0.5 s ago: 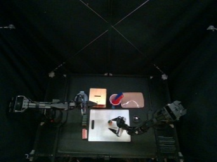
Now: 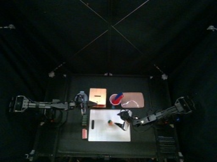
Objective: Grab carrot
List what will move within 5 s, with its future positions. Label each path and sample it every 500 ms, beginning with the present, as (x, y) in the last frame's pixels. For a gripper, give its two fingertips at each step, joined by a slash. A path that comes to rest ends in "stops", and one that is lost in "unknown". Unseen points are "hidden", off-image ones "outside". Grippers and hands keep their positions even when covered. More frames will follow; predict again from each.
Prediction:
robot's left gripper: (96, 104)/(96, 104) (96, 104)/(96, 104) (95, 105)/(95, 105) (95, 106)/(95, 106) (94, 107)/(94, 107) (94, 107)/(94, 107) (94, 107)/(94, 107) (94, 110)/(94, 110) (97, 112)/(97, 115) (102, 115)/(101, 123) (106, 119)/(105, 127)
robot's right gripper: (115, 124)/(118, 116) (122, 118)/(124, 109) (121, 116)/(122, 108) (121, 122)/(120, 114) (121, 123)/(120, 114) (121, 122)/(120, 114) (121, 122)/(120, 114) (120, 121)/(119, 113) (120, 120)/(119, 112) (120, 120)/(119, 111) (121, 120)/(120, 112)

